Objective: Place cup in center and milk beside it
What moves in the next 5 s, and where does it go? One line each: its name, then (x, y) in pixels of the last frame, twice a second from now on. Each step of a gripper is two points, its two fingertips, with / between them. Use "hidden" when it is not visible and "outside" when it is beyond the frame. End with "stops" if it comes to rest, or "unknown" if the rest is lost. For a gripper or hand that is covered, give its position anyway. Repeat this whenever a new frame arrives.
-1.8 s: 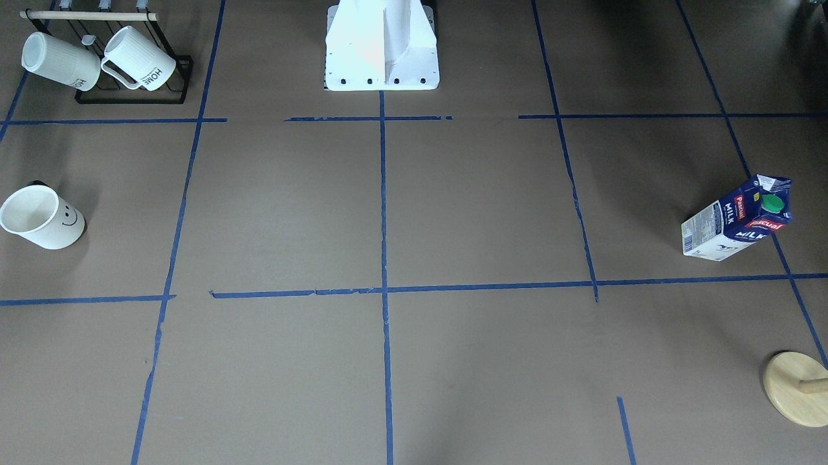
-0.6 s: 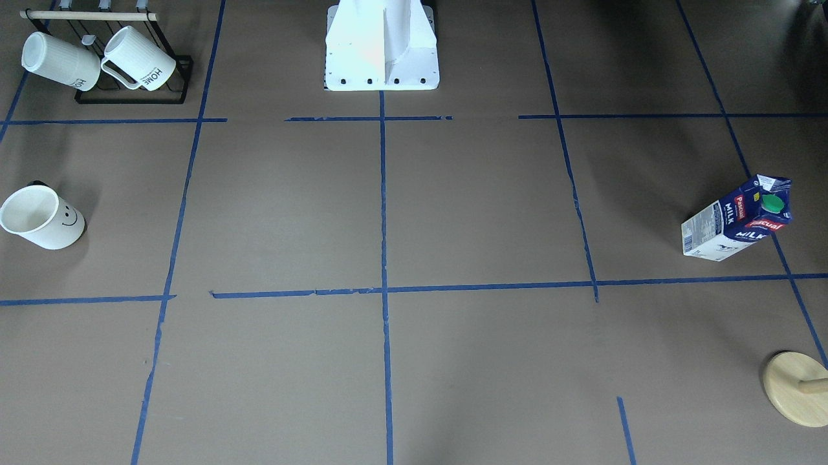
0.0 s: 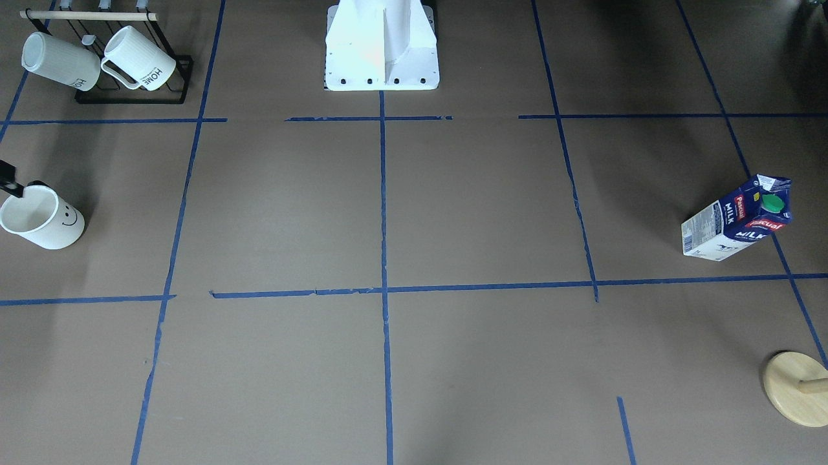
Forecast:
white mug with black handle: (43, 217) (43, 217) (43, 217) (43, 217) (49, 215) (70, 210) (210, 199) (341, 220) (363, 227) (386, 234) (393, 236)
robot's left gripper: outside outside outside outside outside outside outside outside outside outside (825, 187)/(774, 182)
robot's right gripper: (22, 193)/outside (51, 201)/(7, 207) (45, 201)/outside (33, 208)/outside (30, 215)/outside (42, 212)/(37, 213) (179, 200)/(176, 201) (331, 224)/(328, 224) (373, 230)/(369, 229) (385, 218)/(360, 219) (272, 213)/(224, 218)

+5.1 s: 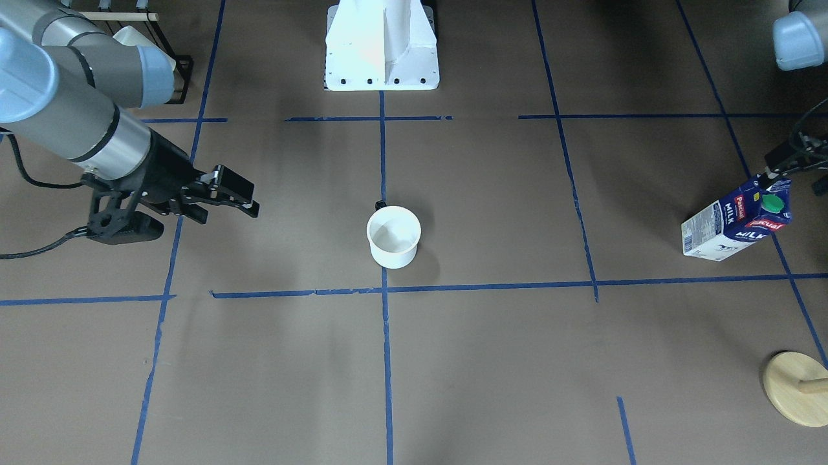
blue and white milk carton: (736, 220) (736, 220) (736, 220) (704, 223) (661, 228) (617, 233) (535, 241) (464, 246) (456, 240) (448, 234) (444, 232)
robot's left gripper: (813, 191)/(763, 186) (811, 202)/(759, 197) (792, 205)/(742, 199) (772, 208)/(728, 201) (749, 211)/(728, 208) (663, 219)/(642, 218) (532, 236)/(510, 239) (480, 228)/(459, 232) (473, 223)/(452, 227) (465, 218)/(444, 222) (469, 216)/(432, 221)
robot's right gripper: (258, 213)/(211, 219) (249, 211)/(202, 218) (255, 208)/(208, 215) (260, 206)/(213, 213) (266, 205)/(220, 212) (257, 190)/(211, 198) (249, 183)/(204, 192) stops

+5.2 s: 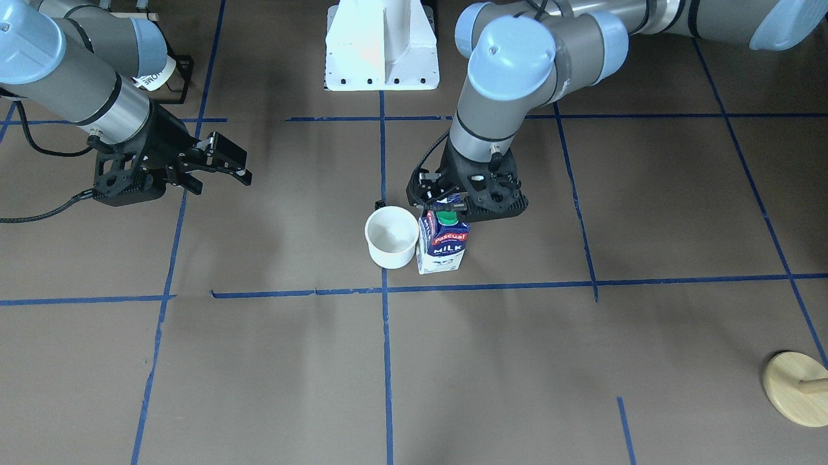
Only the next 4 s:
robot's left gripper: (475, 208)/(424, 214) (507, 177)/(450, 180) (635, 173)/(573, 171) (803, 177)/(737, 169) outside outside outside outside outside
robot's right gripper: (250, 181)/(205, 190) (249, 180)/(203, 189) (177, 183)/(131, 191) (60, 196)/(15, 206) outside outside outside outside outside

